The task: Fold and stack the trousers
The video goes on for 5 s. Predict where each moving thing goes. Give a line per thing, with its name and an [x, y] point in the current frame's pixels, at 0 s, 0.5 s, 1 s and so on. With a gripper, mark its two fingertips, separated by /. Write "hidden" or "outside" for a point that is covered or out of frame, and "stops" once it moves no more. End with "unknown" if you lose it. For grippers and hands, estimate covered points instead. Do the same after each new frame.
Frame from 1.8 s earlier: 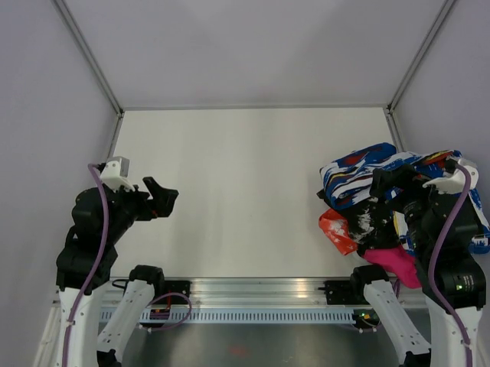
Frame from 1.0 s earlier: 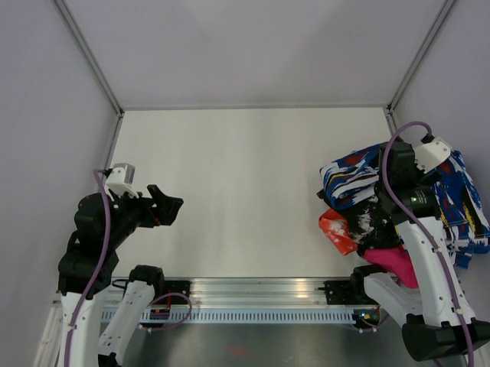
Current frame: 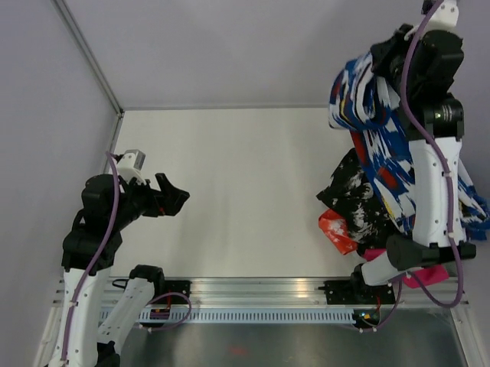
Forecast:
blue patterned trousers: [402, 150] [313, 183] [247, 208] [247, 208] [247, 208] [247, 208] [242, 201] [231, 191] [228, 192] [225, 127] [235, 138]
robot's left gripper: [163, 192]/[187, 193] [140, 176]/[168, 173] [127, 191]/[156, 184] [169, 202]/[192, 198] [208, 216]/[234, 219] [219, 222]/[241, 225] [203, 198]/[203, 198] [139, 175]/[139, 175] [150, 184]/[150, 184] [138, 96]/[138, 96] [139, 144]/[164, 138]
robot's right gripper: [374, 47]/[374, 47] [220, 90]/[220, 90] [198, 143]/[222, 132] [302, 123]/[329, 125] [299, 154]/[323, 156] [295, 163]/[318, 164] [290, 161]/[312, 163] [288, 161]/[308, 162] [290, 173]/[291, 173] [280, 100]/[280, 100] [294, 170]/[294, 170]

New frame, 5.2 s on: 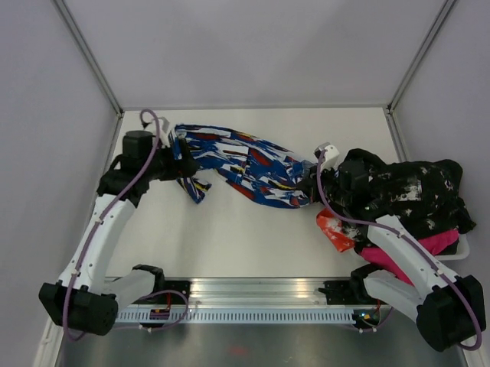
blue patterned trousers: [241, 165] [241, 165] [238, 163] [216, 172] [213, 204] [212, 212] [212, 212] [212, 211] [217, 199] [230, 176] [230, 177]
robot's left gripper: [173, 168]/[197, 165] [175, 191]/[200, 186] [168, 181]/[168, 181] [77, 116]/[106, 100] [171, 157]/[195, 156] [198, 192]/[221, 195] [194, 207]/[216, 209] [203, 216]/[223, 220] [205, 205]/[205, 205] [135, 204]/[162, 193] [150, 189]/[174, 174]
robot's right gripper: [296, 185]/[296, 185] [297, 183]/[297, 183] [299, 181]/[299, 181] [291, 157]/[301, 145] [302, 173]/[326, 164] [292, 187]/[314, 188] [286, 192]/[306, 191] [298, 194]/[298, 194] [292, 161]/[292, 161] [322, 111]/[322, 111] [331, 116]/[331, 116]

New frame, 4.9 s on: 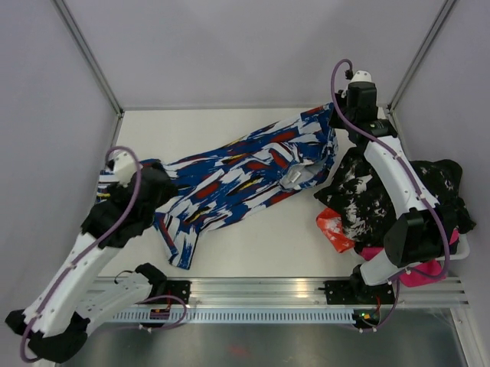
blue patterned trousers: [230, 177] [230, 177] [230, 178] [230, 178] [231, 178] [233, 178] [244, 163] [251, 137] [258, 111] [266, 116] [274, 138]
robot's left gripper: [141, 197]/[167, 182] [109, 192]/[126, 171] [106, 200]/[121, 182] [106, 192]/[122, 176] [113, 182]/[126, 172] [123, 173]/[123, 173] [109, 134]/[109, 134] [117, 101]/[117, 101] [92, 70]/[92, 70] [48, 64]/[48, 64] [97, 101]/[97, 101]
robot's right gripper: [331, 115]/[331, 115] [328, 121]/[328, 121] [326, 123]/[326, 123] [325, 123]/[325, 123] [328, 124]/[328, 124] [334, 125]/[334, 125] [352, 113]/[352, 113] [370, 90]/[370, 90] [372, 30]/[372, 30] [397, 27]/[397, 27] [360, 73]/[360, 73]

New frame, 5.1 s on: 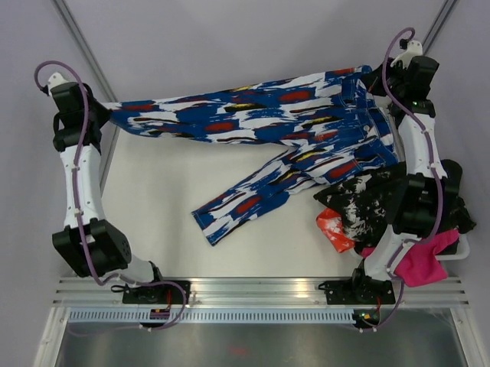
blue patterned trousers: [276, 141] [276, 153] [277, 149] [278, 147] [272, 146] [280, 152] [281, 149] [277, 146] stops
robot's left gripper: [104, 109]/[104, 109] [127, 129]/[127, 129] [138, 108]/[138, 108] [144, 114]/[144, 114] [130, 112]/[130, 112] [139, 141]/[139, 141] [145, 125]/[145, 125] [139, 110]/[153, 93] [201, 165]/[219, 150] [207, 208]/[224, 194] [214, 214]/[228, 201]
robot's right gripper: [363, 78]/[363, 78] [367, 114]/[367, 114] [370, 113]/[370, 113] [370, 109]/[370, 109] [365, 109]/[365, 109] [366, 110]/[366, 110] [366, 104]/[366, 104] [356, 101]/[374, 108] [373, 95]/[394, 105] [369, 116]/[385, 128] [367, 117]/[383, 128]

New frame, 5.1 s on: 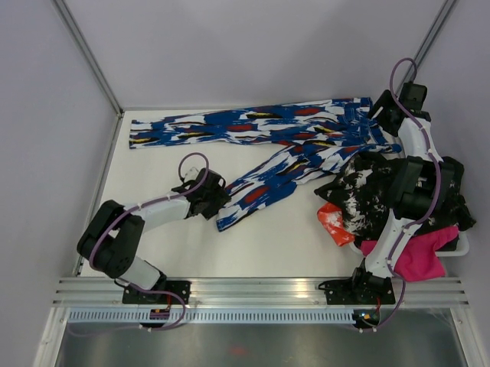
blue patterned trousers: [277, 146] [271, 144] [260, 141] [247, 138] [247, 142] stops
black and white trousers: [399, 195] [399, 195] [399, 195] [399, 195] [399, 196] [399, 205] stops
orange and white garment: [335, 224] [335, 224] [335, 224] [335, 224] [336, 226] [337, 235] [337, 236] [336, 234] stops
pink garment: [413, 253] [413, 253] [413, 253] [413, 253] [413, 254] [416, 263] stops
white laundry basket: [410, 215] [410, 215] [410, 215] [410, 215] [410, 216] [413, 224] stops
robot's left gripper: [217, 211]/[229, 200] [185, 194]/[185, 194] [128, 178]/[128, 178] [117, 157]/[117, 157] [123, 152]/[140, 140] [132, 141]/[148, 130] [137, 140]/[153, 129] [137, 171]/[150, 156] [141, 180]/[152, 164] [138, 189]/[149, 172] [143, 199]/[152, 183]
robot's right gripper: [367, 116]/[383, 128] [368, 118]/[384, 129] [366, 125]/[382, 135] [359, 138]/[372, 147] [348, 149]/[364, 158] [375, 166]/[389, 178] [385, 162]/[399, 178] [368, 107]/[386, 119] [305, 125]/[318, 138] [320, 166]/[328, 180] [328, 164]/[328, 164]

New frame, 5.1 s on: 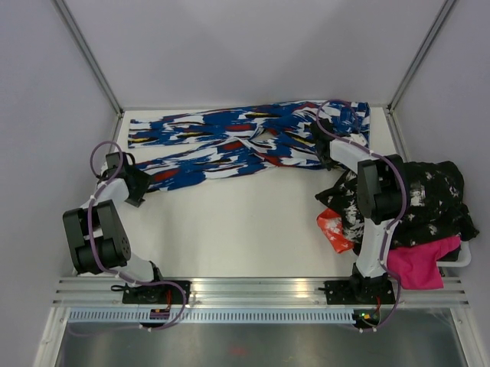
blue patterned trousers: [250, 141] [252, 138] [256, 135] [254, 144] [254, 150] stops
robot's left gripper: [144, 199]/[152, 183] [153, 190]/[153, 189] [124, 162]/[124, 162] [114, 169]/[116, 167] [125, 168]/[139, 149] [157, 171]/[172, 155] [177, 172]/[189, 162] [174, 145]/[174, 145] [170, 143]/[175, 140] [143, 167]/[158, 149] [146, 149]/[160, 137]
robot's right gripper: [329, 163]/[329, 163] [333, 150]/[333, 150] [333, 150]/[333, 151] [326, 149]/[326, 149] [322, 188]/[322, 188] [315, 154]/[330, 159] [291, 139]/[305, 142] [291, 147]/[305, 149] [290, 151]/[304, 153] [289, 157]/[302, 160] [291, 168]/[305, 171]

